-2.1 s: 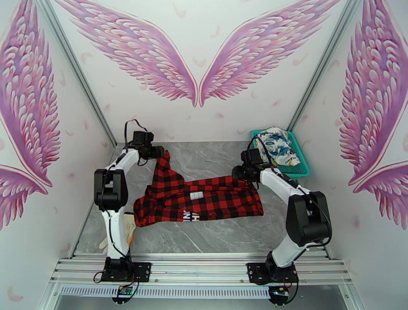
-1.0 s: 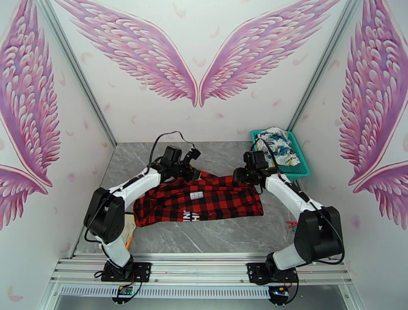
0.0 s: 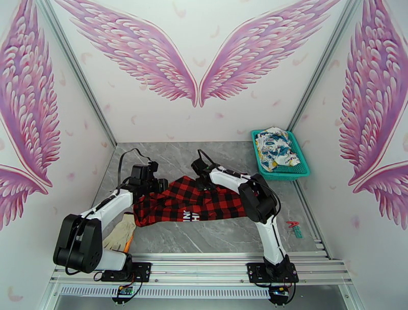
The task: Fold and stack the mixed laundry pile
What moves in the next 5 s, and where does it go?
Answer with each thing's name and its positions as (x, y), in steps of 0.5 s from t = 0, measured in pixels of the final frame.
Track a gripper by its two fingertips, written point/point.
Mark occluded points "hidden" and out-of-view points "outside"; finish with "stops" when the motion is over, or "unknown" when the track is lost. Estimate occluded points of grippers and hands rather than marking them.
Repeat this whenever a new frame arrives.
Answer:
left gripper: (167, 182)/(167, 191) (168, 186)/(168, 194) (168, 187)/(168, 195) (167, 191)/(167, 198) (167, 193)/(166, 201) (167, 194)/(166, 201) (166, 191)/(166, 199) (166, 189)/(166, 198) (165, 190)/(165, 198) (163, 191)/(163, 199) (162, 201)/(161, 209)
right gripper: (196, 183)/(199, 189) (203, 183)/(204, 186) (217, 180)/(217, 183) (227, 178)/(227, 180) (227, 168)/(227, 171) (238, 183)/(238, 186) (237, 192)/(237, 199) (235, 195)/(236, 201) (241, 193)/(241, 197) (240, 188)/(240, 194) (224, 187)/(226, 194)

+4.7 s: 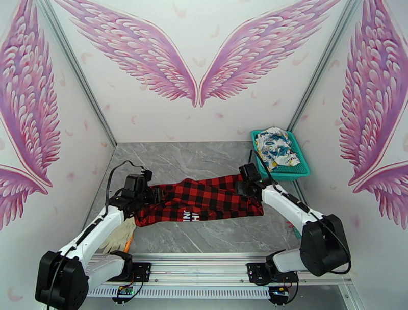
left gripper: (163, 191)/(163, 200) (161, 210)/(159, 217) (162, 190)/(161, 193) (165, 172)/(164, 174) (169, 154)/(168, 156) (169, 152)/(169, 155) (169, 156)/(169, 158) (169, 159)/(168, 161) (188, 152)/(187, 155) (191, 145)/(191, 151) (180, 183)/(180, 191)
right gripper: (236, 185)/(237, 193) (214, 188)/(215, 194) (216, 184)/(217, 187) (214, 197)/(215, 200) (211, 210)/(213, 213) (211, 211)/(212, 214) (210, 210)/(211, 213) (210, 208)/(210, 211) (211, 207)/(211, 212) (213, 206)/(213, 214) (215, 219)/(216, 228)

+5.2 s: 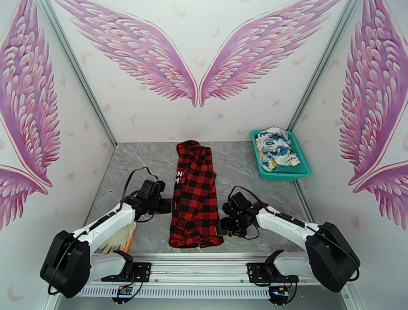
red and black plaid shirt: (195, 198) (195, 198) (195, 198) (194, 186) (194, 174) (194, 171) stops
left gripper: (175, 202)/(175, 211) (179, 227)/(178, 236) (177, 235)/(177, 240) (178, 210)/(178, 213) (180, 181)/(180, 184) (181, 166)/(181, 169) (181, 162)/(181, 166) (179, 157)/(180, 164) (184, 162)/(184, 169) (188, 166)/(188, 174) (189, 174)/(188, 182)
right gripper: (216, 225)/(217, 235) (212, 228)/(213, 238) (213, 232)/(213, 236) (209, 208)/(209, 211) (205, 181)/(205, 184) (207, 169)/(206, 171) (205, 160)/(204, 165) (206, 155)/(205, 161) (204, 157)/(203, 164) (202, 159)/(201, 166) (202, 164)/(201, 172)

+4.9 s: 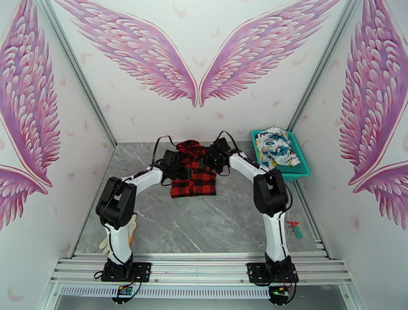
red and black plaid shirt: (194, 170) (194, 170) (194, 170) (194, 170) (194, 174) (196, 183) (194, 172) (195, 171) stops
left gripper: (192, 170)/(191, 178) (175, 188)/(175, 196) (177, 191)/(178, 197) (177, 191)/(177, 193) (176, 193)/(177, 196) (176, 200)/(176, 202) (175, 166)/(176, 169) (177, 155)/(178, 161) (174, 152)/(175, 157) (182, 154)/(183, 160) (191, 158)/(191, 164)
right gripper: (200, 160)/(199, 168) (212, 179)/(211, 188) (210, 186)/(209, 193) (210, 188)/(210, 190) (214, 191)/(214, 194) (219, 198)/(219, 201) (213, 163)/(212, 166) (210, 154)/(209, 159) (212, 147)/(211, 153) (208, 150)/(207, 156) (203, 154)/(202, 161)

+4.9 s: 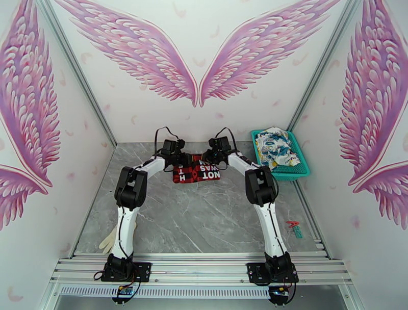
red and black plaid shirt: (196, 168) (196, 168) (196, 168) (196, 168) (197, 168) (198, 168) (197, 168) (187, 163) (171, 168) (175, 170) (199, 182)
left gripper: (192, 157)/(192, 163) (185, 160)/(186, 167) (179, 163)/(180, 170) (182, 163)/(183, 169) (187, 164)/(189, 169) (188, 166)/(189, 169) (187, 166)/(188, 169) (182, 158)/(183, 161) (177, 157)/(178, 160) (186, 161)/(186, 165) (216, 170)/(215, 176)
right gripper: (203, 154)/(202, 161) (202, 154)/(201, 160) (201, 153)/(200, 160) (204, 155)/(203, 162) (204, 159)/(203, 166) (207, 161)/(206, 168) (212, 163)/(211, 169) (197, 164)/(196, 170) (183, 171)/(182, 177) (214, 174)/(212, 179) (222, 174)/(221, 182)

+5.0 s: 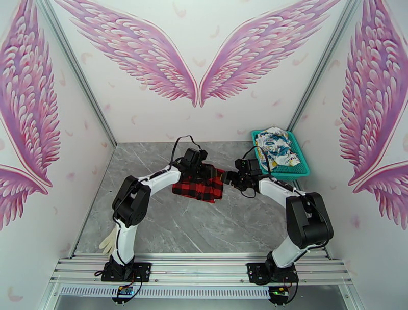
left gripper: (216, 170)/(215, 176) (183, 162)/(183, 170) (185, 169)/(185, 176) (186, 170)/(186, 176) (188, 169)/(188, 176) (190, 171)/(190, 178) (190, 172)/(190, 179) (189, 173)/(189, 180) (189, 170)/(189, 177) (189, 173)/(189, 181) (191, 173)/(191, 180)
right gripper: (222, 174)/(221, 182) (208, 168)/(208, 177) (213, 165)/(213, 171) (211, 161)/(211, 167) (218, 159)/(217, 166) (219, 169)/(219, 176) (217, 171)/(217, 178) (215, 173)/(215, 181) (215, 179)/(216, 185) (217, 177)/(217, 184) (215, 175)/(214, 183)

